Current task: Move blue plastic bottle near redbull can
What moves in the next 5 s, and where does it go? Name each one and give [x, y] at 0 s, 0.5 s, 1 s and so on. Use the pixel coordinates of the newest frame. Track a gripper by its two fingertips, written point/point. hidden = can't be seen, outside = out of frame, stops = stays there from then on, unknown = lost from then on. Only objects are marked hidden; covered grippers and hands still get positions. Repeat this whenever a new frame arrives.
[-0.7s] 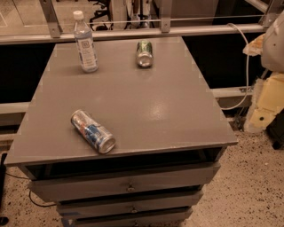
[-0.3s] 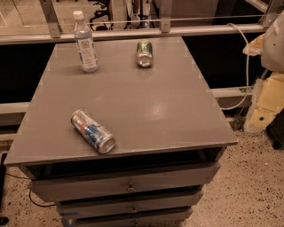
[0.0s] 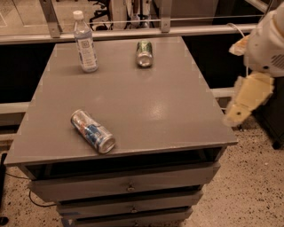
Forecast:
robot gripper: [228, 122]/[231, 50] [172, 99]/[187, 42] [148, 90]/[167, 40] [134, 86]/[155, 38] [108, 76]/[131, 33] [93, 68]/[116, 28] [81, 60]/[104, 24] [77, 55]/[98, 24] [73, 49]/[90, 28] [71, 45]/[84, 33] [73, 45]/[86, 34]

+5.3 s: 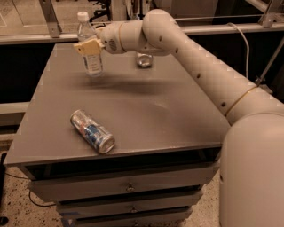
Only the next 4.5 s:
clear plastic bottle with white cap: [90, 47] [102, 54] [115, 61] [123, 69] [122, 81] [116, 86] [110, 91] [106, 93] stops
robot gripper: [76, 46]/[89, 34] [88, 53]/[99, 40] [100, 61]/[109, 46] [107, 70]/[116, 54] [106, 83]/[114, 65] [100, 90]/[109, 70] [94, 97]/[103, 75] [91, 102]/[102, 75] [90, 113]/[106, 69] [95, 120]/[111, 67]

